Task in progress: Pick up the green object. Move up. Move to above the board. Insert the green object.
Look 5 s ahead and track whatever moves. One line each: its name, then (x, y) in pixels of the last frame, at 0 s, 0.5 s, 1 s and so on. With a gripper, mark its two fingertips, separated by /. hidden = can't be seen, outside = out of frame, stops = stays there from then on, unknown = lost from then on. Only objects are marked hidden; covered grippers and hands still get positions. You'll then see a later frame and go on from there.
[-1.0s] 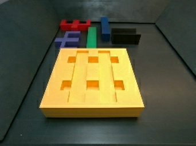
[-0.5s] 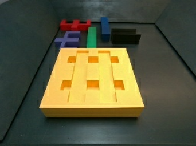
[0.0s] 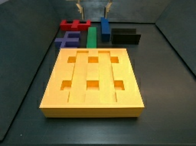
green block: (92, 39) (92, 39) (92, 39) (92, 39) (92, 39) (93, 39) (93, 39) (93, 39) (93, 38) (94, 27) hidden
robot gripper: (83, 20)/(105, 19) (83, 29)/(105, 28) (83, 37)/(104, 38) (83, 41)/(103, 41) (83, 41)/(103, 42) (87, 41)/(100, 42) (88, 41)/(99, 41) (88, 41)/(99, 41) (88, 40)/(98, 41) (88, 25)/(100, 25) outside

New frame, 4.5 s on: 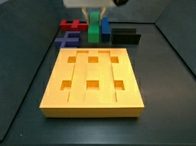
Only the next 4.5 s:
green block: (94, 27) hidden hidden hidden hidden (77, 16) (81, 40) (84, 60) (81, 66) (77, 70)
robot gripper: (88, 25)/(100, 25) outside outside outside outside (67, 14)/(90, 14) (72, 37)/(92, 38) (76, 57)/(94, 58) (73, 63)/(90, 64) (70, 67)/(87, 68)

